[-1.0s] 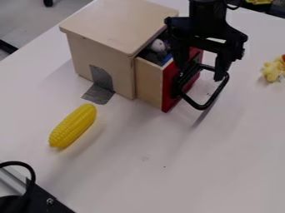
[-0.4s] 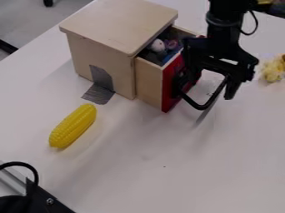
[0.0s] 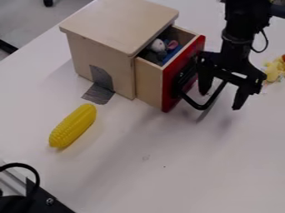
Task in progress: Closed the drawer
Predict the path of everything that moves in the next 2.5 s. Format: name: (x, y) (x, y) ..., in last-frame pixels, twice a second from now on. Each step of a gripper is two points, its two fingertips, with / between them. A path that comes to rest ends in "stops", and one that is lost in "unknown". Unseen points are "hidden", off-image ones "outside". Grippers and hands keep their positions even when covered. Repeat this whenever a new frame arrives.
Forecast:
red-fronted wooden drawer: (163, 65) (165, 66) (164, 65) (149, 58) (136, 52) (134, 51)
black robot gripper: (203, 94)/(235, 109) (208, 108)/(229, 118) (207, 108)/(215, 113) (192, 100)/(200, 104) (177, 94)/(185, 98) (168, 95)/(178, 99)

